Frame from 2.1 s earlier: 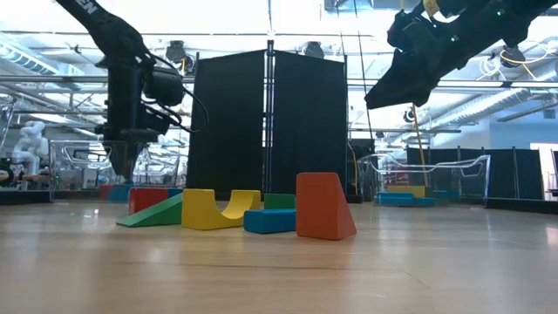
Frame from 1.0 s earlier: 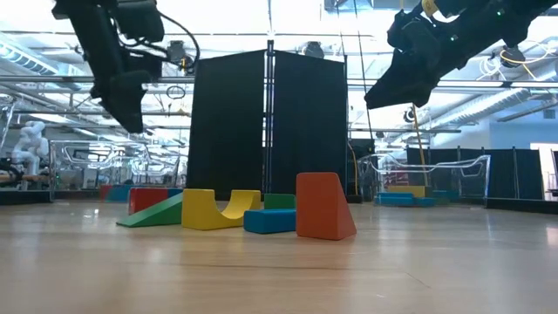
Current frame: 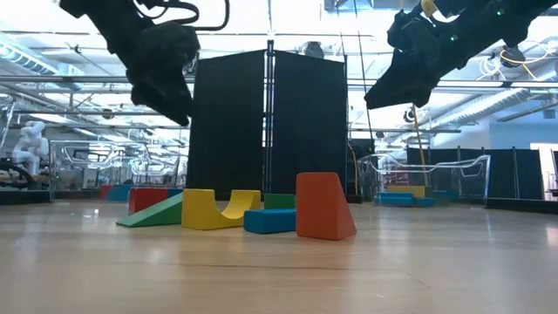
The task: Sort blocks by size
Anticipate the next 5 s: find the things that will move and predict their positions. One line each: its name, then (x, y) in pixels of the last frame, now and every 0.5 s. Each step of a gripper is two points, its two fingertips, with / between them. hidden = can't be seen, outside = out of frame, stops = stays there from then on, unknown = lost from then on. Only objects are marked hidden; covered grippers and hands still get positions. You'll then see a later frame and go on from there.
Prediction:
robot's left gripper: (190, 116)/(197, 106) (217, 137)/(228, 126) (248, 155)/(266, 142) (281, 170)/(303, 157) (277, 186)/(301, 178) (244, 194)/(264, 196) (261, 165)/(257, 175) (288, 163)/(272, 175) (296, 167)/(274, 176) (299, 194)/(278, 205) (297, 198)/(277, 205)

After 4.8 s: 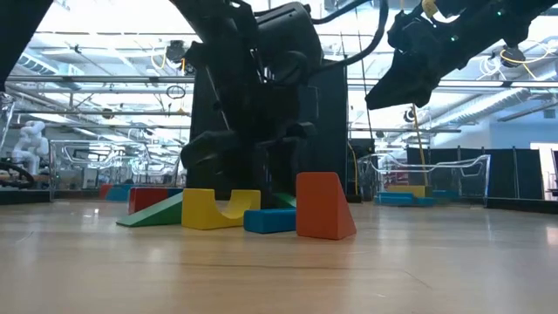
green wedge block: (282, 204) (283, 204) (283, 204) (262, 155) (207, 107) (161, 115) (129, 146) (110, 169) (99, 186) (93, 193) (92, 193)
robot's left gripper: (297, 196)/(277, 205) (299, 197)/(282, 202) (293, 193)/(287, 194) (263, 147)/(261, 149) (204, 83)/(207, 83) (148, 113)/(153, 114) (118, 145)/(124, 145) (106, 153)/(113, 153) (104, 153)/(115, 154) (108, 141)/(120, 141) (135, 111)/(141, 104)

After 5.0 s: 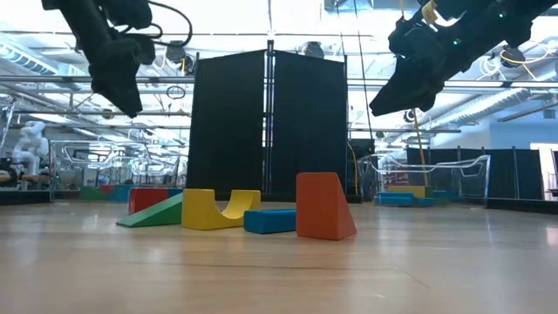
green wedge block: (160, 214) (160, 214) (160, 214) (160, 214) (160, 214) (163, 214) (166, 215) (166, 215) (166, 215) (168, 208) (179, 174)
robot's left gripper: (135, 111)/(141, 104) (161, 89)/(164, 76) (158, 103)/(166, 91) (171, 132)/(186, 112) (176, 162)/(194, 149) (174, 188)/(192, 184) (187, 186)/(207, 177) (188, 186)/(208, 178) (188, 187)/(208, 180) (181, 218)/(200, 217) (180, 199)/(189, 198)
robot's right gripper: (372, 107)/(374, 113) (372, 107)/(374, 113) (372, 108)/(374, 113) (365, 105)/(368, 108) (363, 104)/(366, 105) stops

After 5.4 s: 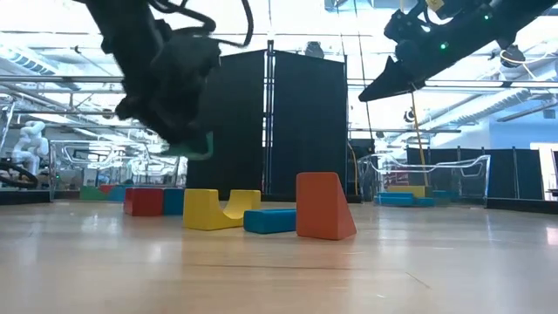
green wedge block: (188, 147) (171, 114) (151, 104) (141, 122) (132, 139) (117, 156) (108, 180) (115, 192) stops
robot's left gripper: (197, 148)/(205, 144) (172, 112)/(180, 110) (155, 103)/(163, 102) (141, 113)/(149, 113) (134, 134)/(142, 135) (108, 157)/(117, 158) (107, 170)/(119, 173) (109, 162)/(121, 164) (130, 134)/(140, 132) (161, 105)/(168, 96) (196, 91)/(197, 77)
robot's right gripper: (360, 99)/(362, 100) (358, 95)/(361, 96) (358, 98)/(361, 99) (358, 99)/(361, 100) (358, 102)/(361, 102) (349, 113)/(353, 113) (347, 110)/(350, 110) (347, 110)/(350, 110) (347, 110)/(350, 109) (347, 111)/(349, 110) (354, 113)/(351, 115)

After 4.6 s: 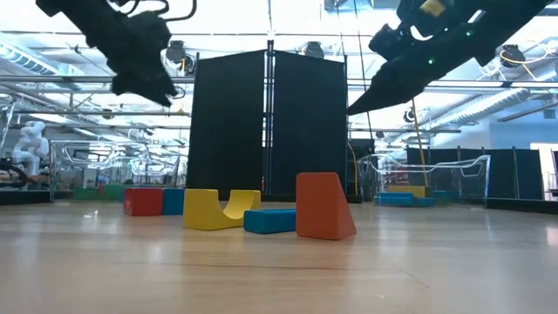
long blue rectangular block: (277, 221) (277, 221) (277, 221) (277, 221) (277, 221) (277, 221) (277, 221) (277, 221) (281, 213) (279, 212) (292, 172)
yellow arch block: (221, 210) (221, 210) (221, 210) (221, 210) (221, 210) (221, 210) (221, 210) (221, 209) (120, 208) stops
robot's left gripper: (171, 98)/(176, 89) (204, 90)/(204, 74) (246, 106)/(247, 88) (269, 121)/(275, 104) (286, 122)/(296, 105) (303, 157)/(319, 145) (302, 182)/(319, 177) (297, 192)/(313, 187) (290, 202)/(304, 197) (278, 208)/(281, 208) (291, 156)/(294, 156)
robot's right gripper: (348, 112)/(348, 112) (355, 118)/(351, 120) (361, 156)/(356, 156) (357, 144)/(351, 144) (366, 136)/(358, 138) (371, 148)/(371, 151) (374, 146)/(374, 150) (377, 137)/(377, 142) (378, 134)/(377, 139) (348, 132)/(346, 136) (332, 122)/(329, 126)

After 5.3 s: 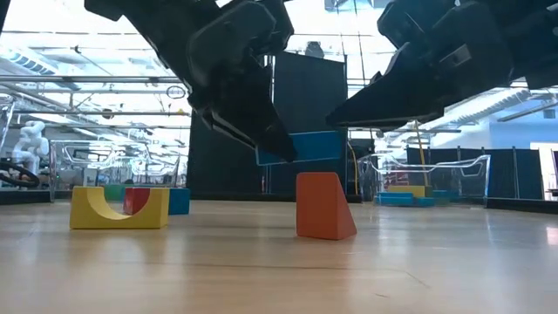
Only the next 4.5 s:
long blue rectangular block: (299, 148) (312, 132) (320, 118) (339, 130) (359, 142) (392, 139) (420, 137) (415, 158) (421, 180) (434, 190)
robot's left gripper: (294, 144)/(297, 143) (309, 129)/(312, 127) (319, 115)/(322, 112) (316, 116)/(324, 111) (270, 138)/(283, 136) (258, 147)/(268, 145) (282, 136)/(289, 127) (281, 143)/(286, 138) (283, 154)/(290, 151) (279, 155)/(287, 155)
robot's right gripper: (333, 117)/(329, 122) (338, 110)/(329, 118) (336, 110)/(332, 115) (332, 115)/(331, 117) (368, 139)/(369, 139) (413, 120)/(416, 119) (425, 127)/(428, 125) (418, 151)/(421, 149) (416, 171)/(422, 168) (400, 160)/(409, 159)

